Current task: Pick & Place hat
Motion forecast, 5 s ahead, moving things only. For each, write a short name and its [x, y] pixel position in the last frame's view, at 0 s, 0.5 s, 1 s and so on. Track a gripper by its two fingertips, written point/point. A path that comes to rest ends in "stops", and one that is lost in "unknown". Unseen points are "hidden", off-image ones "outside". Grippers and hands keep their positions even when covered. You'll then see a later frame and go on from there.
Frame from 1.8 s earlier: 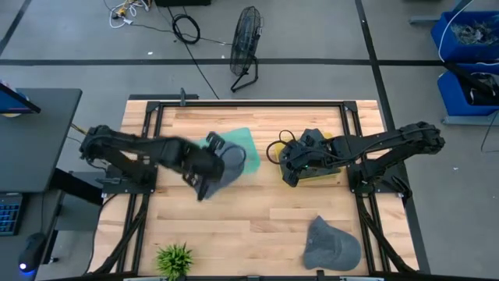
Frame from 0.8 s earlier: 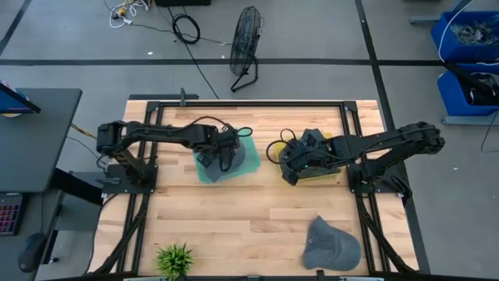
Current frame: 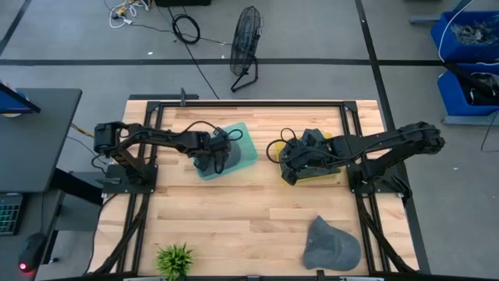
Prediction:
blue-grey baseball cap: [331, 246] [331, 246] [331, 246] [331, 246] [331, 246] [332, 246] [334, 246] [335, 245] [335, 244] [335, 242] [310, 217]
robot's left gripper: [218, 149]/[217, 151] [219, 149]/[216, 155] [216, 144]/[216, 152] [212, 138]/[213, 146] stops
robot's right gripper: [282, 159]/[284, 156] [281, 167]/[283, 163] [300, 198]/[301, 195] [326, 224]/[330, 221] [332, 231]/[337, 227] [330, 239]/[336, 235] [334, 240]/[340, 237] [336, 238]/[341, 235] [334, 239]/[339, 236] [335, 238]/[335, 238] [319, 220]/[319, 220]

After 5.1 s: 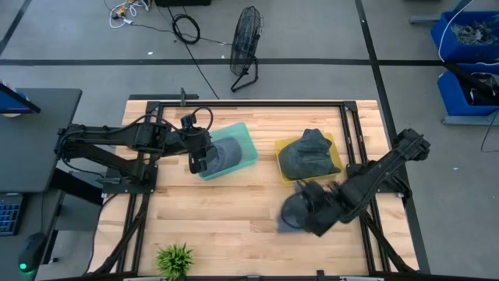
blue-grey baseball cap: [302, 209] [238, 155] [234, 150] [231, 148] [230, 148] [230, 149] [231, 151] stops
robot's left gripper: [211, 138]/[212, 146] [202, 130]/[204, 139] [194, 129]/[196, 137] [194, 129]/[196, 137] [194, 129]/[196, 137] [194, 129]/[196, 137] [194, 129]/[196, 137] [165, 119]/[167, 127] [175, 133]/[177, 141] [184, 141]/[186, 148] [192, 148]/[193, 155]
robot's right gripper: [309, 208]/[309, 208] [247, 148]/[247, 148] [236, 143]/[236, 143] [230, 139]/[231, 138] [227, 140]/[229, 137] [230, 151]/[230, 151] [232, 151]/[232, 151] [272, 130]/[272, 130] [301, 145]/[301, 144] [311, 150]/[311, 150] [310, 152]/[310, 152]

